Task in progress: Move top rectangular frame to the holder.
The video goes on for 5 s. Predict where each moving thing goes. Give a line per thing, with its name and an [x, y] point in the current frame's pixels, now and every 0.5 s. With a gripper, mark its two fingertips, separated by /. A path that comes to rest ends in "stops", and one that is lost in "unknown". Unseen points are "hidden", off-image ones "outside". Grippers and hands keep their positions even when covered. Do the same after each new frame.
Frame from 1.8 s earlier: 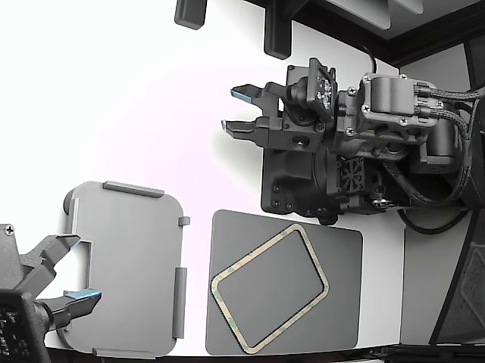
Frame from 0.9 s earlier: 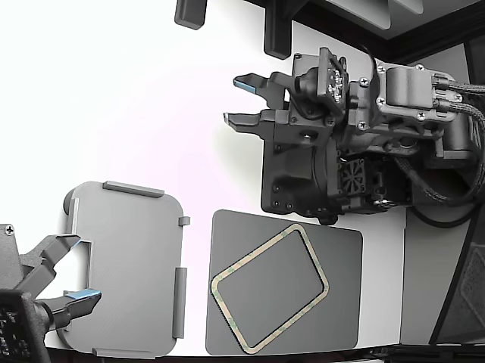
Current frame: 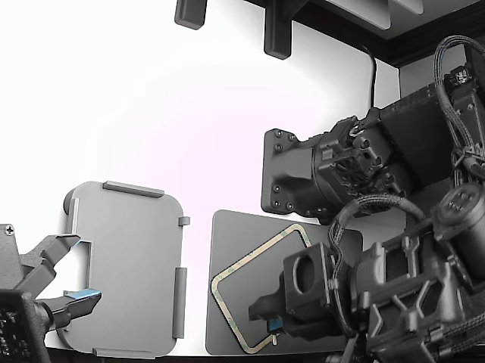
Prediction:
right gripper: [249, 315]/[274, 343] [243, 329]/[264, 349] [242, 342]/[259, 344] [235, 343]/[254, 339] [229, 341]/[250, 333] [229, 337]/[249, 330] [228, 334]/[248, 326] [228, 330]/[247, 323] [231, 328]/[243, 324] [233, 326]/[239, 324] [232, 326]/[238, 324]

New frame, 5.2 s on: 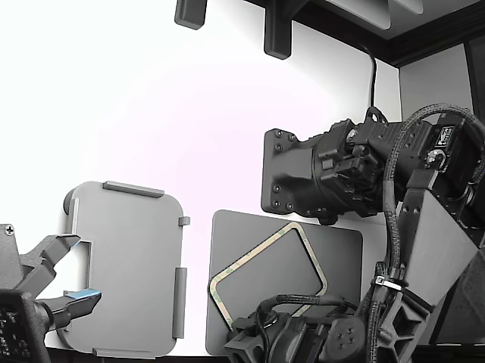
beige rectangular frame: [270, 287] [275, 310] [249, 350] [201, 326] [169, 295] [139, 276] [135, 274] [133, 271] stops
right gripper: [232, 327]/[237, 324] [228, 330]/[233, 330] [208, 315]/[212, 319] [181, 252]/[182, 259] [149, 215]/[151, 221] [127, 200]/[128, 206] [121, 194]/[122, 200] [119, 191]/[119, 197] stops

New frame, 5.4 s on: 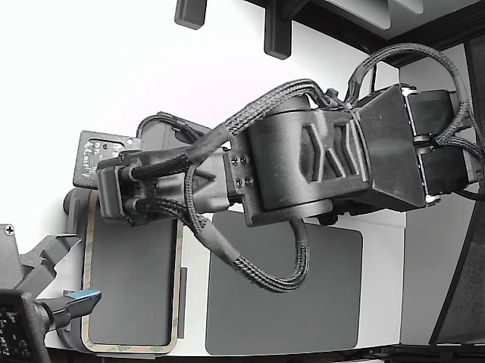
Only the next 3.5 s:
right gripper: [116, 188]/[117, 194] [115, 188]/[116, 194] [114, 187]/[114, 196] [114, 184]/[113, 198] [115, 172]/[108, 192] [182, 95]/[166, 131] [224, 81]/[214, 116] [229, 89]/[220, 122]

